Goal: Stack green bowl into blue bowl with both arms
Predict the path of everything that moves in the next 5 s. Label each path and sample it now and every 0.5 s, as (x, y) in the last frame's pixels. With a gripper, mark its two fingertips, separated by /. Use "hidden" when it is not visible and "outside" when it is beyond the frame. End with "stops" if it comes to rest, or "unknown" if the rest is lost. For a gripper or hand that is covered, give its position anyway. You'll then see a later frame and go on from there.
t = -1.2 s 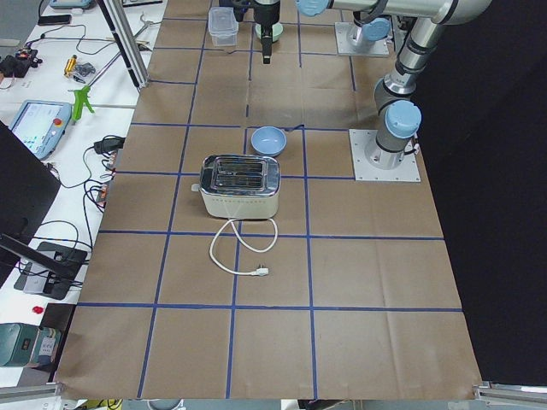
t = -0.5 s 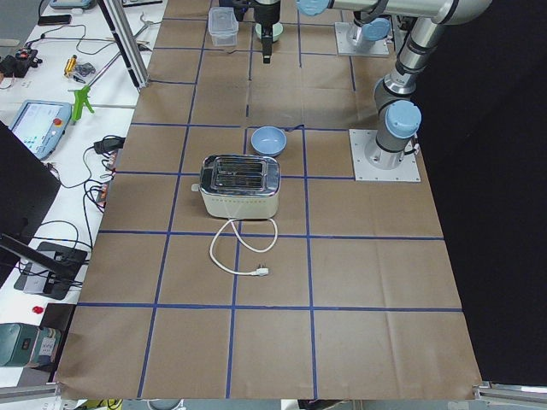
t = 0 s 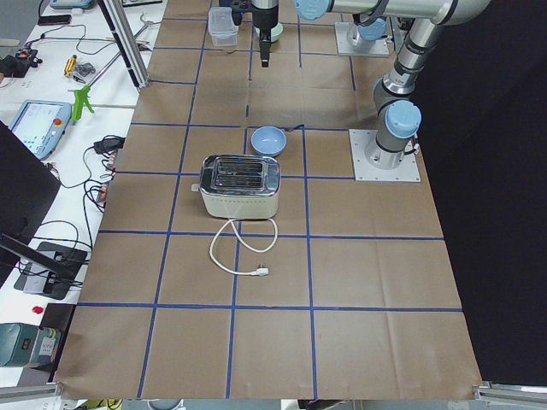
blue bowl: (268, 141) (268, 141) (268, 141) (268, 141) (267, 138) (261, 126) (255, 114) (251, 95) (247, 79) stops
green bowl: (268, 32) hidden hidden hidden (268, 32) (268, 32) (268, 30) (269, 21) (270, 12) (270, 9) hidden
left gripper: outside outside outside outside (273, 25)/(273, 20) (272, 24)/(272, 21) (271, 23)/(271, 20) (271, 13)/(271, 11) (272, 4)/(272, 2) outside outside
right gripper: (265, 67)/(265, 61) (268, 96)/(267, 90) (270, 119)/(268, 113) (268, 127)/(266, 121) (266, 131)/(264, 126) (262, 118)/(261, 113) (258, 103)/(258, 100) (254, 86)/(255, 82) (251, 69)/(252, 66) (253, 67)/(254, 62) (254, 56)/(255, 51)

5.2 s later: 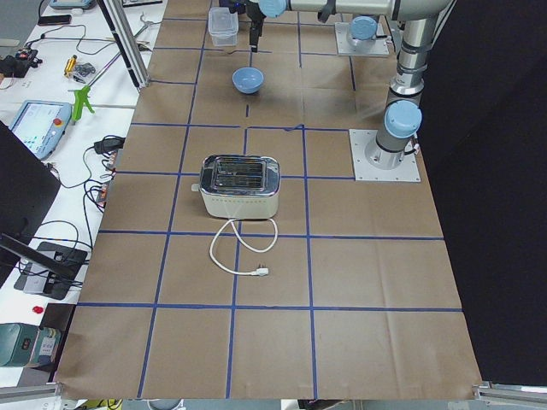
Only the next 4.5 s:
right gripper: (254, 52)/(255, 47) (258, 56)/(258, 51) (262, 61)/(262, 55) (265, 64)/(265, 58) stops

